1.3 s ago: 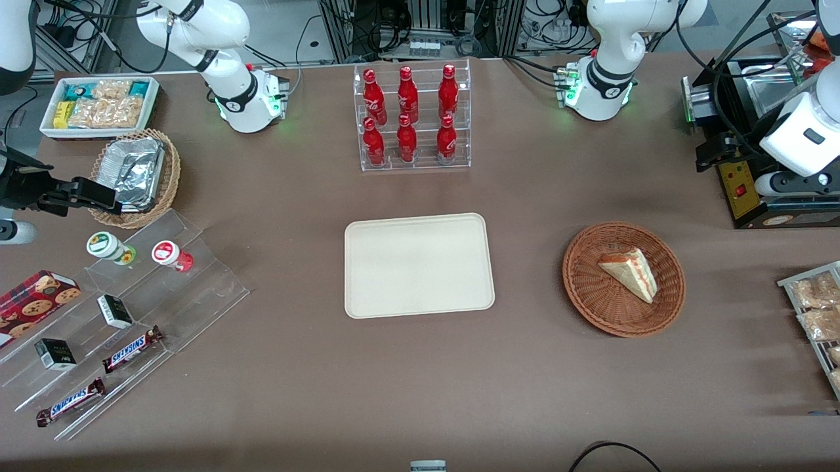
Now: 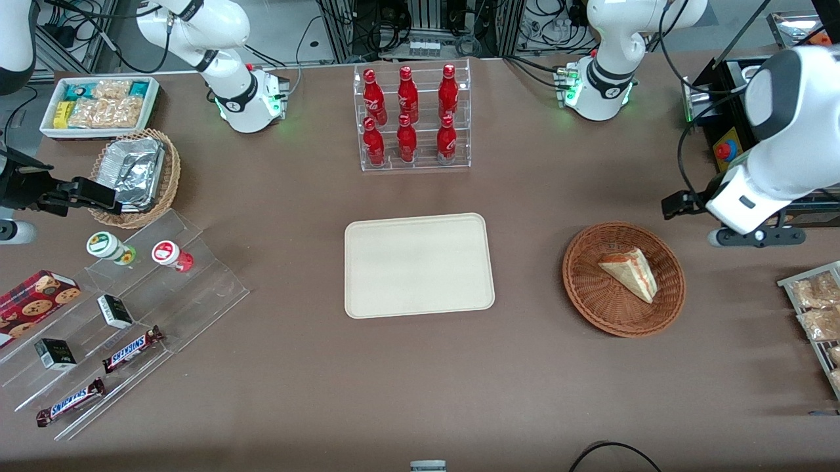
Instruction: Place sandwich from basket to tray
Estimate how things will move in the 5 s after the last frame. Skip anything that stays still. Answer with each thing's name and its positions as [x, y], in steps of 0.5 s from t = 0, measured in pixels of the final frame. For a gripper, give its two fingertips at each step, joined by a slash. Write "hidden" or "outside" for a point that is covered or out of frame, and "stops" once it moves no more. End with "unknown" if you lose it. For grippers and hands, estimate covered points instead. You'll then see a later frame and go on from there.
triangular sandwich: [631, 273] [631, 273] [631, 273] [631, 273] [631, 273] [632, 273] [633, 272] [633, 271] [594, 271] [546, 273] [484, 273]
gripper: [667, 216]/[714, 214] [650, 234]/[693, 232] [637, 253]/[674, 243] [637, 265]/[665, 243] [633, 273]/[655, 247] [625, 273]/[647, 247] [622, 270]/[634, 252] [629, 262]/[634, 254] [604, 258]/[609, 255] [545, 254]/[551, 252] [478, 253]/[484, 252]

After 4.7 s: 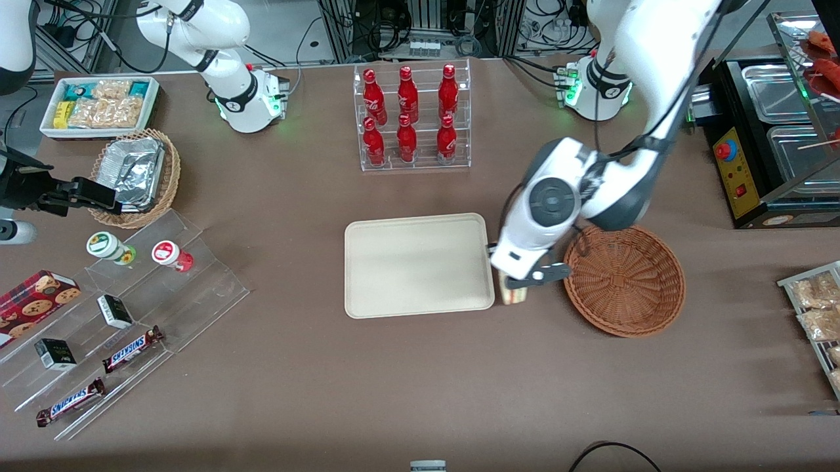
triangular sandwich: [511, 275] [458, 271] [428, 269] stops
gripper: [510, 255]/[516, 253] [454, 253]/[460, 252] [424, 252]/[430, 251] [420, 255]/[426, 253] [421, 255]/[427, 253] [415, 256]/[433, 251] [407, 256]/[442, 245] [427, 257]/[467, 249] [505, 266]/[551, 265] [592, 254]/[639, 256] [613, 231]/[662, 234]

